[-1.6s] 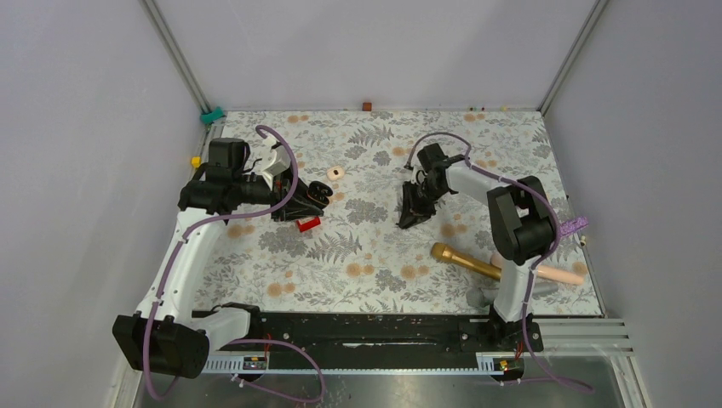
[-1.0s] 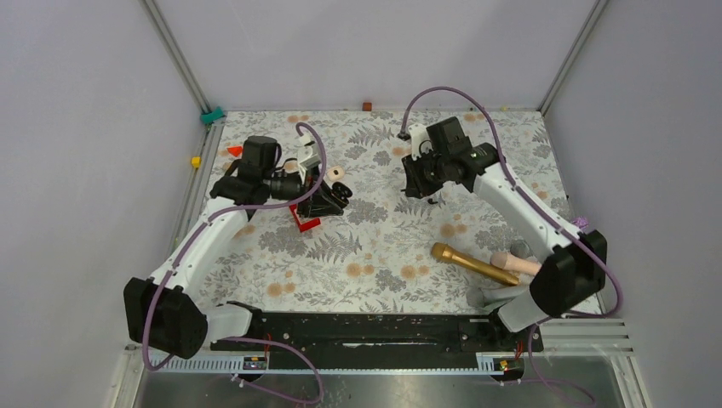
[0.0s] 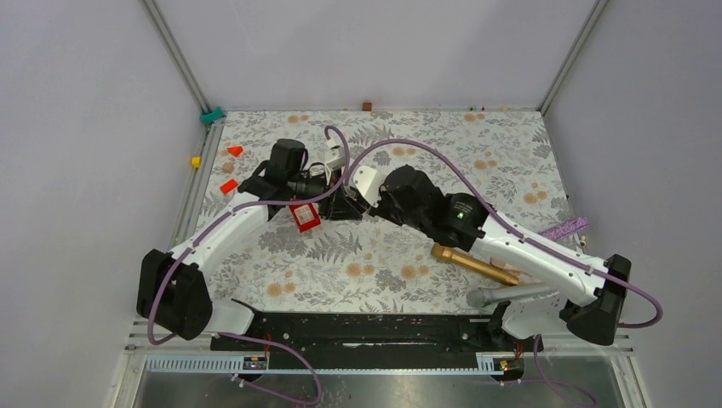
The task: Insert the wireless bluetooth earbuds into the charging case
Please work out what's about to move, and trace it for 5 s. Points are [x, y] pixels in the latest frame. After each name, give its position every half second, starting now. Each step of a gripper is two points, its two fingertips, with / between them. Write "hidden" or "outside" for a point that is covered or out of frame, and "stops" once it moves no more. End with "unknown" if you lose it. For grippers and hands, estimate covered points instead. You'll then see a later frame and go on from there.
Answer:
black charging case: [354, 201] [352, 201] [349, 201] [347, 202] [346, 203] [344, 202] [352, 201] [356, 209] [356, 221] [356, 229] [354, 228]
robot's left gripper: [362, 211]/[363, 216] [363, 210]/[364, 215] [363, 209]/[364, 215] [363, 209]/[364, 215] [363, 211]/[364, 216] [362, 210]/[363, 215] [362, 210]/[362, 216] [356, 224]/[354, 232] [359, 235]/[355, 243] [361, 242]/[358, 248] [362, 242]/[358, 249]
robot's right gripper: [381, 201]/[384, 195] [377, 202]/[380, 195] [373, 206]/[376, 200] [372, 207]/[374, 201] [369, 213]/[374, 202] [366, 220]/[374, 200] [374, 229]/[382, 196] [394, 227]/[400, 186] [396, 246]/[387, 211] [380, 246]/[370, 223] [376, 252]/[362, 223]

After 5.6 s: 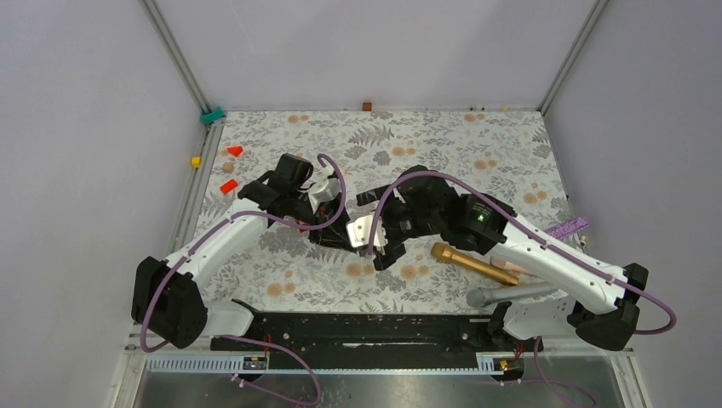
robot's right gripper: [368, 244]/[358, 205] [365, 246]/[356, 206] [360, 244]/[354, 203] [352, 236]/[349, 193] [363, 246]/[359, 204] [358, 245]/[356, 204] [354, 237]/[355, 196] [354, 234]/[357, 193] [398, 183]/[422, 146] [404, 181]/[430, 149] [418, 170]/[445, 146]

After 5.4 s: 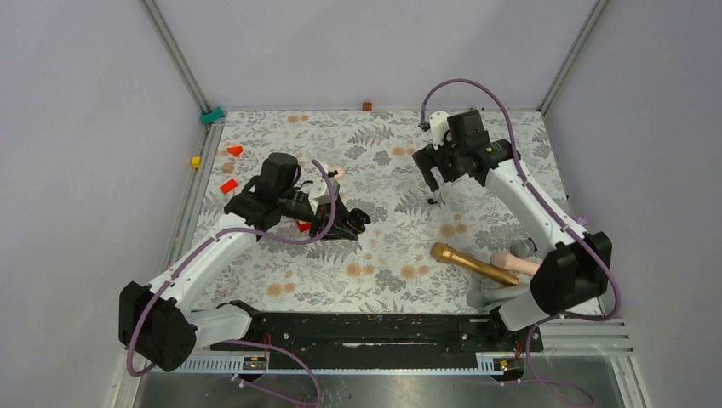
robot's right gripper: [427, 181]/[453, 164] [434, 188]/[449, 168] [440, 194]/[456, 174] [440, 195]/[457, 177] [434, 196]/[448, 178] [430, 202]/[444, 184] [412, 205]/[429, 196] [411, 201]/[435, 198] [408, 203]/[433, 203] [404, 211]/[429, 214] [399, 214]/[424, 215]

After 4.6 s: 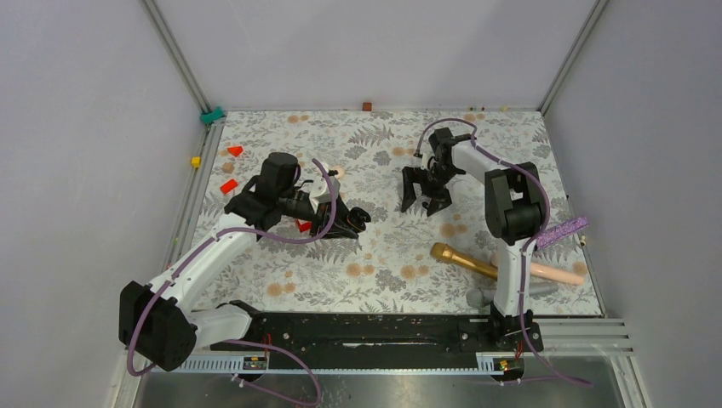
black earbud: [426, 205] [425, 205] [425, 205] [424, 205] [423, 204] [422, 204] [422, 204] [419, 205] [411, 207] [406, 207] [405, 209]
robot's right gripper: [403, 211]/[427, 215] [403, 211]/[428, 211] [406, 207]/[431, 207] [402, 207]/[427, 208] [395, 208]/[420, 211] [386, 210]/[410, 208] [406, 194]/[430, 192] [401, 200]/[425, 201] [388, 210]/[411, 212] [388, 210]/[413, 210] [385, 208]/[410, 205]

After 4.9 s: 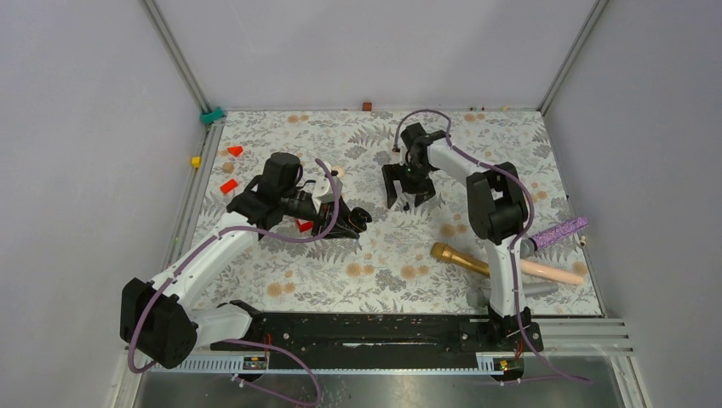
black earbud: [406, 207] [401, 214] [400, 222] [400, 222] [399, 223] [394, 228] stops
robot's right gripper: [389, 208]/[414, 206] [374, 216]/[398, 211] [369, 228]/[393, 223] [378, 212]/[402, 206] [381, 224]/[404, 218] [376, 239]/[398, 231] [377, 238]/[400, 231] [385, 223]/[400, 224] [387, 222]/[401, 221] stops

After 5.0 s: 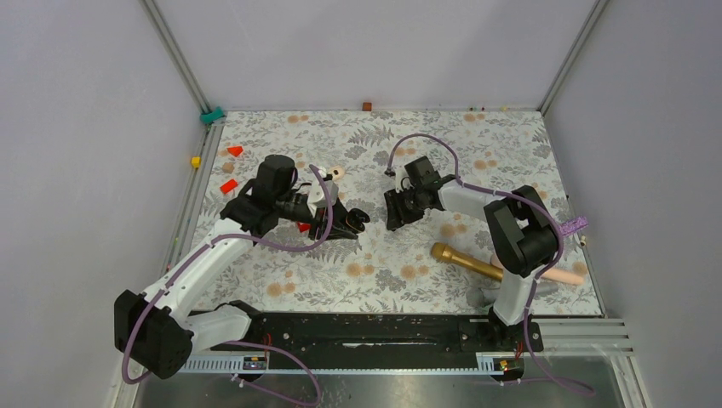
black charging case: [357, 219] [357, 219] [357, 218] [358, 217] [363, 218] [369, 219] stops
black earbud: [391, 228] [391, 228] [394, 215] [397, 202] [395, 203] [391, 209] hidden hidden hidden hidden hidden
robot's right gripper: [388, 228]/[398, 224] [389, 229]/[397, 226] [391, 229]/[395, 227] [396, 207]/[400, 204] [415, 198]/[419, 194] [399, 208]/[403, 203] [382, 220]/[385, 215] [377, 226]/[380, 222] stops

